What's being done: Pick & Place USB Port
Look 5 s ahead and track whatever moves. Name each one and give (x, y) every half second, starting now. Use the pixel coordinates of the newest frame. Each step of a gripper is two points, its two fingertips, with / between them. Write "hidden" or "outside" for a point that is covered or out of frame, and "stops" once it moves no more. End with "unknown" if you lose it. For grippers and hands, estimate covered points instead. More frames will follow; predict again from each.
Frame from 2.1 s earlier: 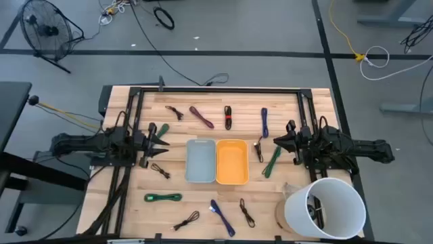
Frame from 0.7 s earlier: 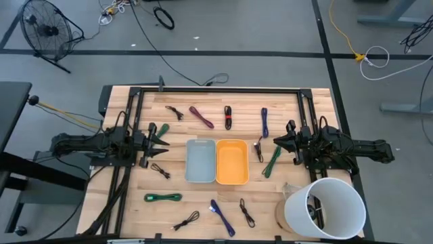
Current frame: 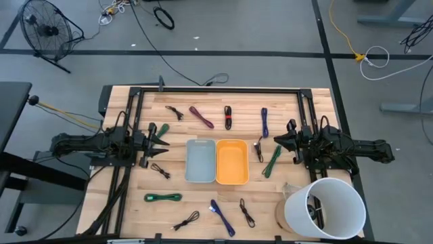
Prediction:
blue bundled cable: (265, 123) (265, 123) (265, 123) (265, 123) (265, 123) (264, 123) (262, 122) (255, 123) (238, 151) (227, 167) (228, 167)
robot's right gripper: (274, 139)/(273, 138) (279, 118)/(279, 117) (272, 113)/(273, 111) (262, 126)/(268, 122) (262, 125)/(272, 121) (260, 127)/(268, 123) (263, 126)/(263, 126) (253, 118)/(253, 117) (240, 155)/(240, 155) (232, 173)/(232, 172) (230, 171)/(230, 171)

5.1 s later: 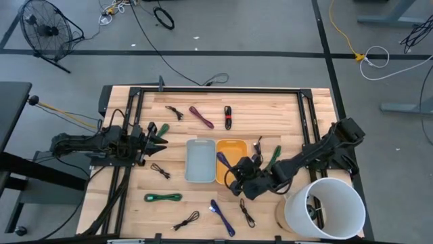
robot's right gripper: (231, 170)/(231, 169) (229, 170)/(233, 165) (235, 160)/(239, 155) (267, 160)/(271, 158) (275, 163)/(285, 161) (271, 163)/(281, 161) (267, 164)/(277, 161) (261, 159)/(271, 156) (265, 155)/(275, 153) (266, 155)/(275, 155) (269, 157)/(274, 156)

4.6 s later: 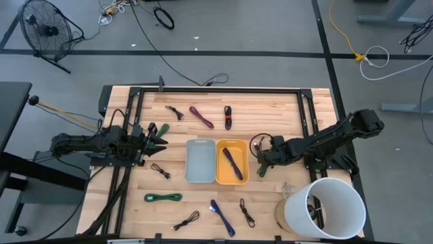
green bundled cable: (269, 161) (273, 160) (267, 152) (242, 158) (233, 163) (228, 167) stops
robot's right gripper: (266, 156)/(275, 156) (271, 157)/(274, 156) (266, 150)/(266, 149) (236, 152)/(236, 151) (230, 157)/(231, 157) (228, 156)/(232, 153) (244, 151)/(247, 149) (258, 154)/(263, 153) (258, 153)/(265, 151) (256, 153)/(263, 151) (261, 153)/(262, 153)

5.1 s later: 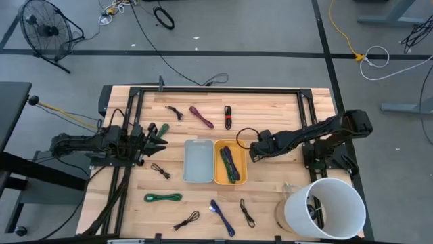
black bundled cable: (258, 150) (248, 148) (237, 147) (218, 152) (216, 154) (214, 156) (213, 158) (199, 154) (191, 160) (198, 168) (200, 169)
robot's left gripper: (168, 143)/(166, 148) (166, 141)/(164, 145) (177, 146)/(175, 151) (207, 154)/(205, 160) (215, 154)/(212, 163) (217, 153)/(214, 163) (216, 157)/(215, 160) (204, 148)/(204, 151) (195, 156)/(195, 158) (194, 151)/(197, 159) (186, 133)/(190, 140)
robot's right gripper: (263, 150)/(264, 150) (248, 139)/(248, 138) (235, 157)/(235, 157) (218, 163)/(218, 163) (218, 162)/(218, 162) (214, 163)/(214, 163) (213, 165)/(214, 163) (219, 167)/(220, 161) stops

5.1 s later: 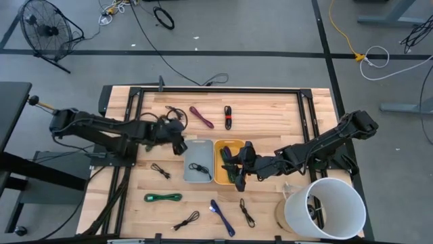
black bundled cable: (175, 113) (175, 113) (175, 113) (175, 113) (175, 113) hidden hidden (183, 120) (187, 163) hidden (193, 160)
robot's left gripper: (180, 127)/(185, 134) (167, 110)/(172, 116) (166, 101)/(170, 108) (171, 107)/(170, 114) (176, 110)/(174, 117) (178, 110)/(177, 115) (175, 112)/(175, 112) (175, 121)/(175, 121) (186, 159)/(186, 159) (195, 159)/(194, 160) (193, 145)/(191, 149)
robot's right gripper: (222, 166)/(224, 161) (222, 166)/(224, 160) (221, 160)/(222, 154) (221, 159)/(222, 152) (221, 157)/(223, 151) (221, 157)/(223, 151) stops

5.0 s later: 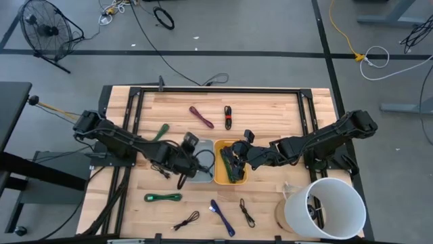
green bundled cable: (157, 138) (157, 138) (157, 138) (157, 138) (157, 138) (158, 138) (158, 138) (158, 137) (158, 136) (163, 132) (179, 126)
robot's left gripper: (193, 145)/(191, 149) (169, 121)/(170, 126) (150, 133)/(153, 136) (152, 136)/(155, 139) (154, 139)/(158, 141) (156, 140)/(159, 142) (159, 134)/(162, 136) (154, 136)/(158, 139) (156, 138)/(159, 141) (159, 136)/(160, 136) (181, 124)/(181, 124)

